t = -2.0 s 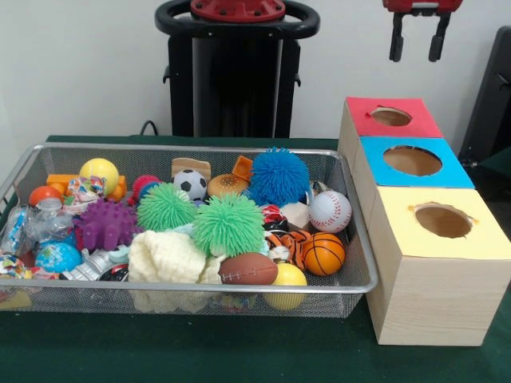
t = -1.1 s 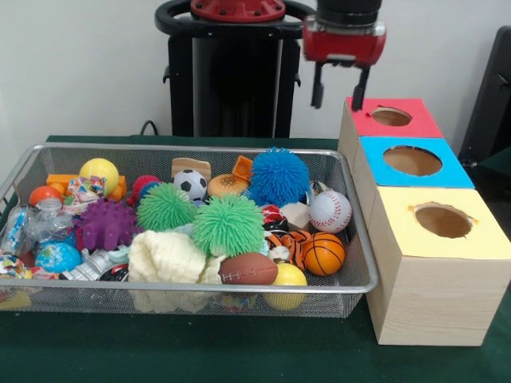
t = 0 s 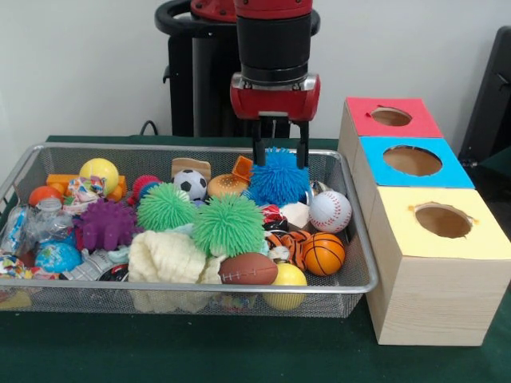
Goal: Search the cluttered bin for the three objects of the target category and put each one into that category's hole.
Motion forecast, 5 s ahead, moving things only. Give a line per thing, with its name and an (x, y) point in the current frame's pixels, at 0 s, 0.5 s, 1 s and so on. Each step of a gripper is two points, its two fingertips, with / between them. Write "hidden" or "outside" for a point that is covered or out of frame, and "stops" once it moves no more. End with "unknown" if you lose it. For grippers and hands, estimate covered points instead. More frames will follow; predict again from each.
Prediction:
blue globe ball: (58, 261) (58, 261) (58, 261) (58, 261) (58, 261) (58, 261) (59, 263) (59, 267) (62, 265) (67, 259) (72, 254)
silver toy robot: (90, 267) (90, 267) (90, 267) (90, 267) (90, 267) (90, 267) (93, 267) (95, 268) (97, 267) (101, 264) (110, 258)
gripper: (292, 168)/(261, 166) (278, 186)/(245, 185) (243, 214)/(210, 213) (216, 243)/(183, 241) (159, 253)/(126, 251) (90, 246)/(58, 241) (71, 265)/(40, 259) (78, 292)/(47, 288) (83, 292)/(51, 290) (99, 274)/(68, 272) (120, 248)/(89, 246)

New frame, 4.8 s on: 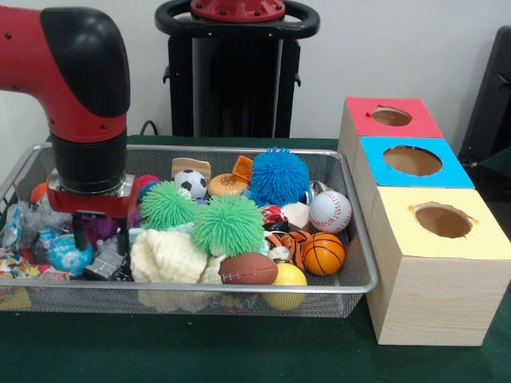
silver toy robot: (108, 260) (114, 253) (115, 251) (117, 247) (117, 247) (111, 247) stops
purple knobbly toy: (109, 219) (112, 214) (113, 212) (115, 207) (114, 203) (116, 201) (118, 200) (120, 199) (123, 197) stops
light blue cloth: (160, 238) (163, 233) (164, 232) (164, 229) (164, 225) (163, 221) (163, 220) (163, 219) stops
gripper: (116, 251)/(85, 249) (128, 240)/(99, 238) (132, 238)/(102, 237) (138, 232)/(110, 230) (139, 221)/(111, 220) (142, 212)/(114, 210) (144, 210)/(117, 209) (143, 209)/(115, 207) (150, 205)/(123, 204) (148, 205)/(120, 203) (163, 207)/(135, 206)

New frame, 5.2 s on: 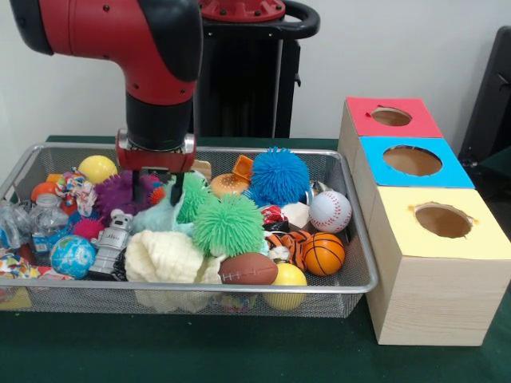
gripper: (165, 206)/(137, 205) (189, 195)/(161, 195) (228, 186)/(200, 188) (251, 166)/(224, 169) (260, 144)/(234, 147) (262, 132)/(236, 135) (256, 135)/(230, 138) (257, 137)/(231, 140) (252, 139)/(227, 143) stops

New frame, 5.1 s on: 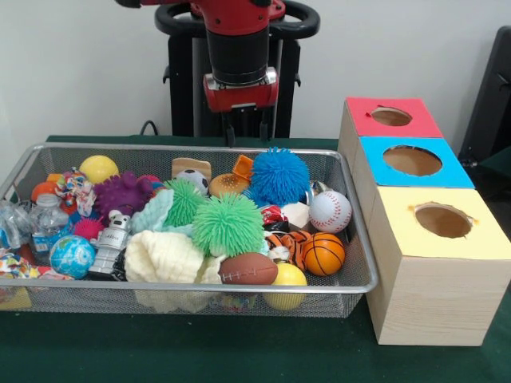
large blue spiky ball: (279, 176) (280, 177) (280, 178) (280, 183) (278, 188) (274, 190) (258, 189) (225, 189) (185, 194) (156, 217) (148, 244)
blue globe ball: (73, 257) (73, 257) (73, 257) (73, 257) (73, 257) (71, 257) (71, 257) (70, 257) (68, 258) (63, 259) (59, 259)
silver toy robot: (111, 245) (111, 245) (111, 245) (111, 245) (111, 245) (110, 245) (109, 245) (108, 246) (107, 246) (103, 247) (102, 251)
light blue cloth: (159, 216) (159, 216) (159, 216) (159, 216) (158, 217) (157, 218) (155, 219) (153, 220) (150, 222) (149, 230) (160, 239)
gripper: (258, 143)/(233, 147) (282, 149)/(257, 154) (296, 161)/(272, 166) (292, 182)/(268, 186) (285, 195)/(262, 198) (268, 203)/(268, 203) (250, 197)/(250, 197) (215, 183)/(215, 183) (175, 193)/(175, 193) (150, 212)/(150, 212) (152, 254)/(152, 254)

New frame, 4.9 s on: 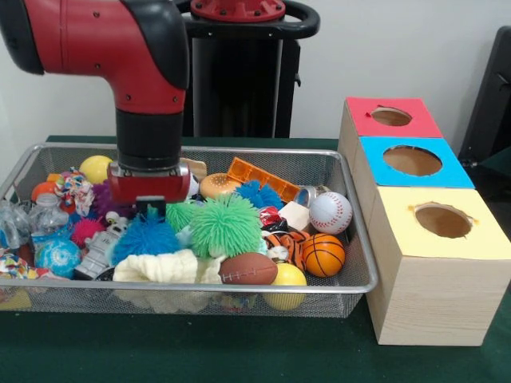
large blue spiky ball: (145, 243) (155, 246) (154, 245) (154, 245) (155, 244) (155, 239) (150, 238) stops
gripper: (149, 249)/(149, 249) (159, 262)/(159, 262) (156, 260)/(156, 260) (158, 259)/(158, 259) (157, 258)/(157, 258) (166, 249)/(138, 251) (188, 206)/(161, 207) (206, 171)/(180, 172) (260, 175)/(236, 177) (291, 193)/(268, 196) (290, 206)/(267, 208)

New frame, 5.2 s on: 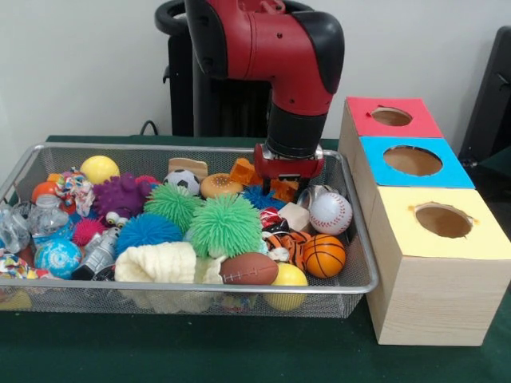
white baseball: (331, 214) (331, 215) (331, 218) (332, 227) (329, 237) (329, 237) (329, 237) (329, 238) (327, 242) (321, 247) (320, 247)
small orange basketball: (324, 256) (324, 257) (324, 260) (326, 269) (328, 278) (328, 278) (328, 278) (328, 278) (328, 279) (324, 280) (323, 279)
gripper: (289, 209)/(266, 211) (289, 210)/(266, 211) (291, 197)/(268, 197) (291, 196)/(265, 195) (295, 202)/(267, 202) (301, 209)/(272, 209) (301, 216)/(272, 216) (305, 242)/(275, 242) (313, 264)/(284, 264) (305, 263)/(276, 263) (293, 261)/(265, 259)

